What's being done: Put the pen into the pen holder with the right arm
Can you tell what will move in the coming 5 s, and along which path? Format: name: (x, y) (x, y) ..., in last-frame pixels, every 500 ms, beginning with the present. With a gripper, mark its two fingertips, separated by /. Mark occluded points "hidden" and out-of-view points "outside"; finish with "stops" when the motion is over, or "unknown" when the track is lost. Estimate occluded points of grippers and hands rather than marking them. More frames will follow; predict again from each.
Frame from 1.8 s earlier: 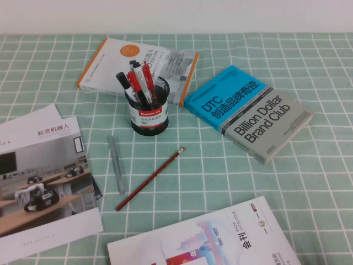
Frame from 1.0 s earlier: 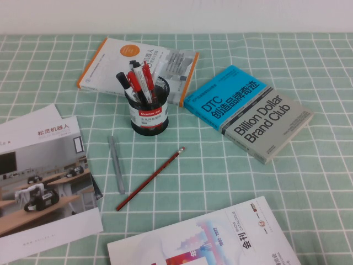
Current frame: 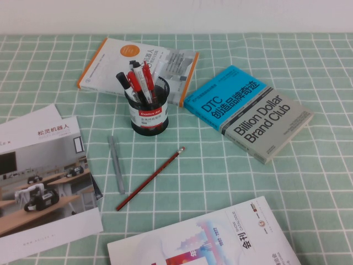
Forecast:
gray translucent pen: (117, 165) (117, 165) (117, 165) (117, 165) (117, 165) (117, 165) (119, 163) (119, 154) (115, 112) (142, 68) (154, 46)
robot's right gripper: outside outside outside (235, 171)/(235, 171) (132, 157)/(132, 157) (113, 158)/(123, 154) (117, 164)/(126, 160) (117, 161)/(119, 160) (112, 109)/(115, 107) (143, 66)/(146, 64) (154, 50)/(157, 48)

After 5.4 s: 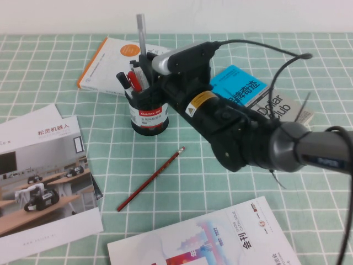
gray translucent pen: (144, 54) (144, 54) (143, 54) (141, 61) (140, 80) (138, 93) (135, 99) stops
robot's right gripper: (143, 60)/(146, 59) (145, 69)/(147, 68) (145, 62)/(148, 62) (141, 67)/(143, 66) (141, 75)/(144, 74) (136, 75)/(154, 68) (186, 48)/(187, 48) (294, 146)/(294, 146) (334, 174)/(334, 174) outside outside

